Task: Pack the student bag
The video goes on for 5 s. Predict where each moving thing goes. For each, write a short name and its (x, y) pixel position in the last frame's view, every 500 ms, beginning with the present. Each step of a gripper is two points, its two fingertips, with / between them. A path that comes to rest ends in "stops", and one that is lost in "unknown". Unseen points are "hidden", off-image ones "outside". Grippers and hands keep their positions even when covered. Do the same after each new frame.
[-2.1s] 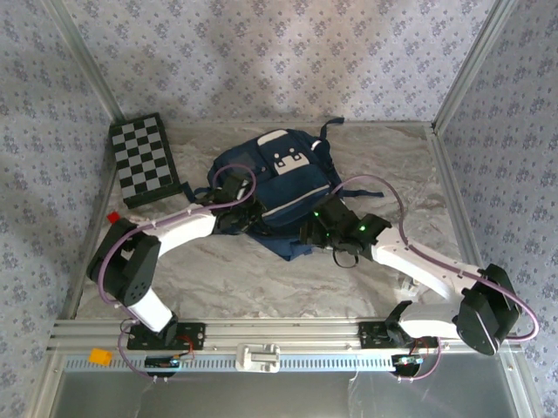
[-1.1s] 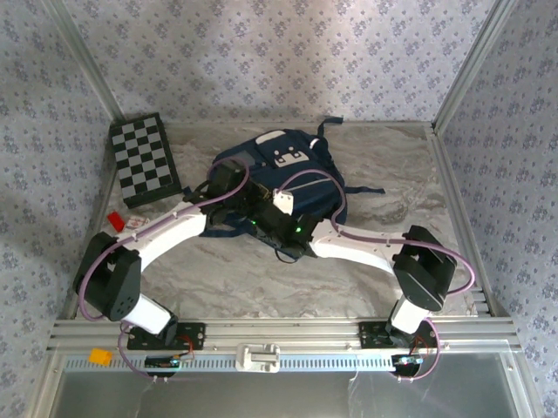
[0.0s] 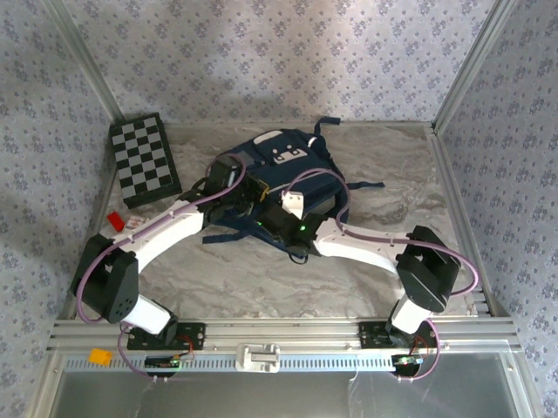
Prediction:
right gripper: (258, 219)/(264, 206) (253, 219)/(261, 205) (253, 218)/(261, 204) (251, 214)/(259, 201) (249, 213)/(258, 200) (253, 213)/(260, 201) (264, 216)/(270, 204) (264, 215)/(271, 204) (263, 214)/(270, 203) (268, 214)/(274, 204) (273, 214)/(278, 206)

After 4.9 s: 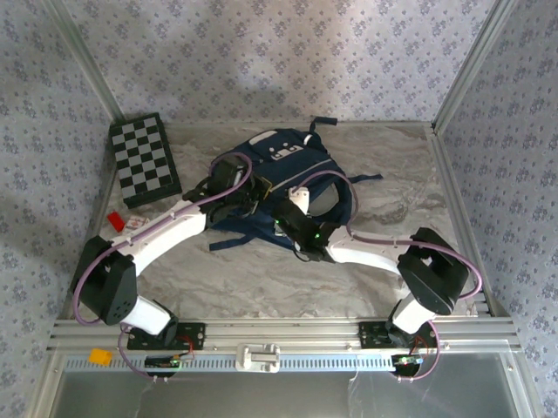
left gripper: (271, 189)/(268, 194) (267, 194)/(260, 206) (265, 201)/(253, 225) (265, 207)/(256, 224) (264, 212)/(259, 223) (253, 210)/(249, 217) (236, 202)/(229, 212) (237, 205)/(227, 220) (243, 210)/(233, 227) (248, 216)/(239, 235) (250, 219)/(241, 239)
right gripper: (272, 214)/(277, 206) (279, 221)/(283, 209) (288, 233)/(289, 215) (291, 236)/(291, 218) (294, 239)/(294, 222) (289, 247)/(287, 230) (271, 254)/(267, 236) (261, 249)/(257, 231) (261, 245)/(257, 228) stops

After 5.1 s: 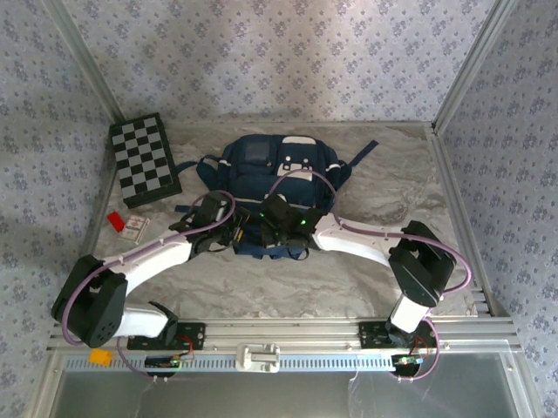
navy blue backpack: (274, 191) (274, 190) (275, 190) (275, 190) (271, 191) (267, 191) (264, 189) stops
left gripper: (249, 219)/(241, 239) (256, 219)/(247, 239) (259, 218)/(252, 236) (260, 216)/(254, 230) (244, 205)/(239, 214) (236, 195)/(232, 202) (235, 192)/(225, 206) (244, 200)/(232, 217) (249, 208)/(237, 224) (255, 217)/(243, 235) (252, 215)/(243, 232)
right gripper: (265, 244)/(262, 227) (267, 242)/(264, 226) (268, 241)/(264, 226) (268, 241)/(264, 226) (276, 247)/(271, 232) (297, 238)/(292, 223) (293, 226)/(290, 215) (284, 230)/(282, 220) (282, 233)/(279, 223) (281, 238)/(277, 227) (281, 240)/(276, 229)

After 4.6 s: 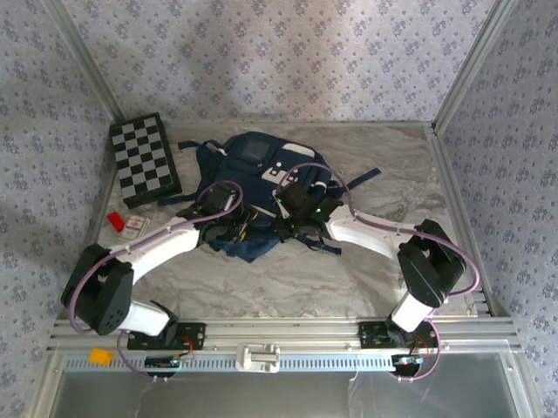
left gripper: (256, 219)/(244, 238) (251, 214)/(243, 231) (249, 205)/(244, 216) (249, 196)/(244, 203) (248, 189)/(243, 196) (248, 179)/(244, 186) (248, 175)/(243, 182) (246, 175)/(242, 182) (244, 176)/(240, 183) (239, 183)/(235, 190) (235, 188)/(230, 195)
right gripper: (281, 239)/(276, 228) (281, 240)/(276, 229) (285, 238)/(279, 226) (290, 235)/(283, 222) (290, 231)/(282, 218) (283, 226)/(275, 211) (281, 223)/(274, 206) (283, 219)/(276, 203) (286, 215)/(279, 200) (290, 211)/(285, 196) (293, 206)/(289, 192)

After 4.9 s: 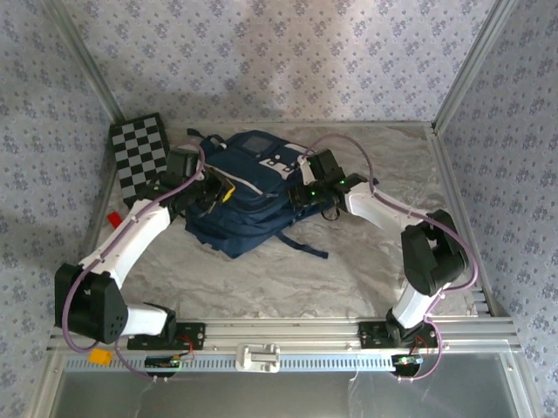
navy blue backpack: (254, 191) (262, 191) (271, 191) (277, 194) stops
left gripper: (235, 189)/(230, 196) (239, 184)/(232, 192) (243, 178)/(233, 187) (245, 180)/(237, 197) (277, 207)/(272, 224) (287, 195)/(280, 213) (289, 190)/(282, 214) (294, 186)/(286, 212) (289, 186)/(283, 204) (280, 186)/(275, 200) (258, 189)/(254, 200)
right gripper: (294, 207)/(289, 193) (291, 199)/(289, 186) (288, 190)/(288, 178) stops

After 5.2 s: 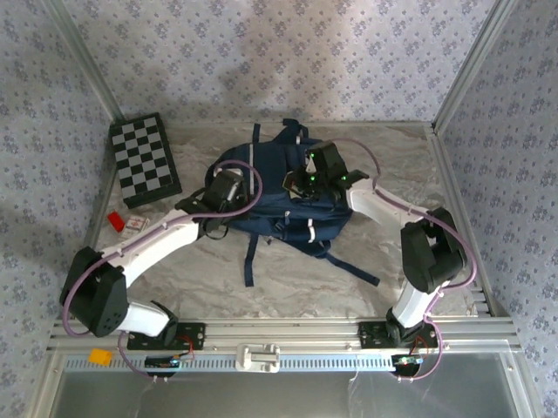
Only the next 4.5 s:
left gripper: (246, 191)/(243, 201) (275, 204)/(271, 220) (287, 210)/(283, 227) (289, 211)/(285, 226) (291, 212)/(287, 225) (281, 213)/(278, 224) (256, 215)/(253, 224) (250, 212)/(246, 226) (272, 224)/(271, 233) (283, 228)/(282, 237)
right gripper: (284, 187)/(288, 176) (299, 197)/(291, 180) (310, 201)/(297, 182) (319, 200)/(304, 184) (329, 199)/(312, 185) (327, 201)/(315, 191) (327, 195)/(318, 189) (332, 195)/(326, 186) (381, 234)/(375, 228) (400, 260)/(393, 252)

